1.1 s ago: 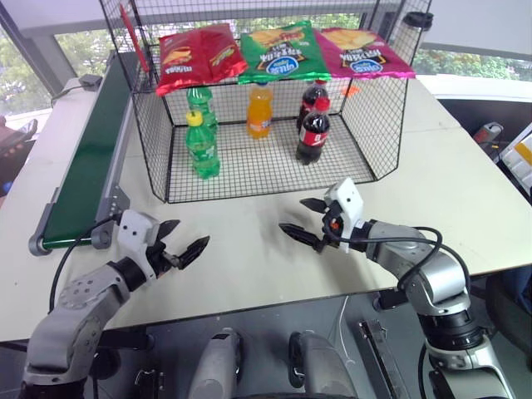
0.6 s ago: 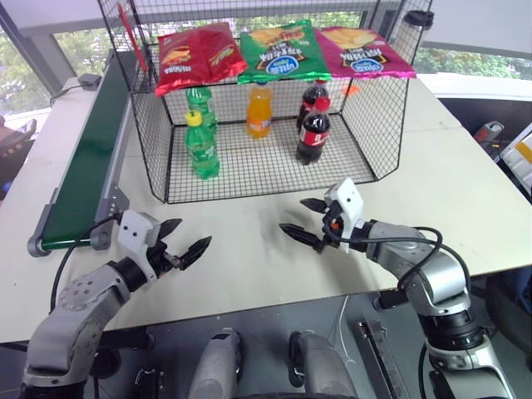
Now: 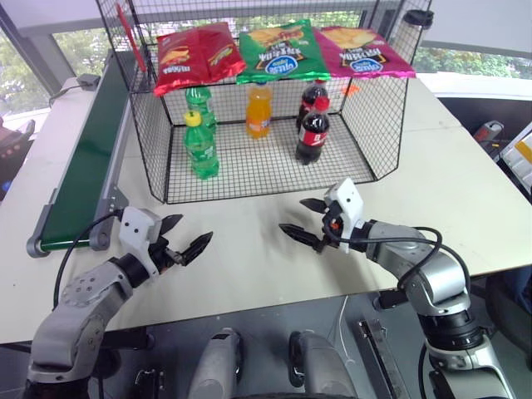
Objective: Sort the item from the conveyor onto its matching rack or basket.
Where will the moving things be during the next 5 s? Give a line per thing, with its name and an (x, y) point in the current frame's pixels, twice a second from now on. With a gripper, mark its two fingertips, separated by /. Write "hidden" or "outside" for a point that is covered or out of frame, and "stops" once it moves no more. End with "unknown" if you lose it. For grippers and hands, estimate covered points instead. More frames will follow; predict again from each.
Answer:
orange soda bottle with blue cap: hidden (2, 164) (61, 95) (107, 61) (100, 80) (91, 104) (77, 131) (59, 168) (51, 183) (114, 171) (221, 193)
left gripper: (184, 214)/(214, 232) (185, 215)/(215, 232) (188, 215)/(217, 232) (187, 214)/(217, 231) (169, 208)/(202, 224) (102, 195)/(144, 201) (43, 198)/(86, 194) (47, 198)/(92, 197) (57, 197)/(101, 192) (121, 188)/(157, 191) (225, 202)/(245, 223)
right gripper: (298, 201)/(278, 224) (298, 202)/(278, 225) (299, 203)/(278, 227) (298, 204)/(278, 228) (294, 206)/(275, 233) (282, 203)/(268, 237) (272, 198)/(260, 236) (275, 199)/(262, 237) (276, 196)/(261, 234) (275, 194)/(261, 231) (273, 187)/(258, 225)

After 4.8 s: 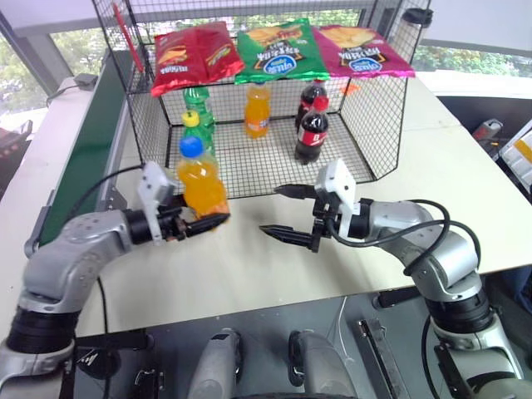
orange soda bottle with blue cap: (203, 185) (248, 204) (261, 204) (269, 204) (269, 203) (271, 202) (266, 163) (261, 144) (264, 139) (262, 144) (261, 145)
left gripper: (208, 195)/(230, 214) (252, 214)/(266, 235) (264, 216)/(278, 236) (270, 213)/(285, 237) (269, 206)/(287, 238) (245, 204)/(262, 235) (222, 183)/(249, 205) (203, 182)/(234, 200) (204, 184)/(237, 203) (207, 185)/(240, 204) (210, 187)/(242, 206)
right gripper: (274, 190)/(258, 227) (272, 184)/(257, 221) (271, 182)/(256, 219) (271, 183)/(256, 216) (270, 187)/(258, 213) (271, 185)/(261, 207) (272, 147)/(255, 164) (273, 131)/(251, 145) (276, 126)/(254, 139) (276, 120)/(247, 135) (281, 107)/(247, 124)

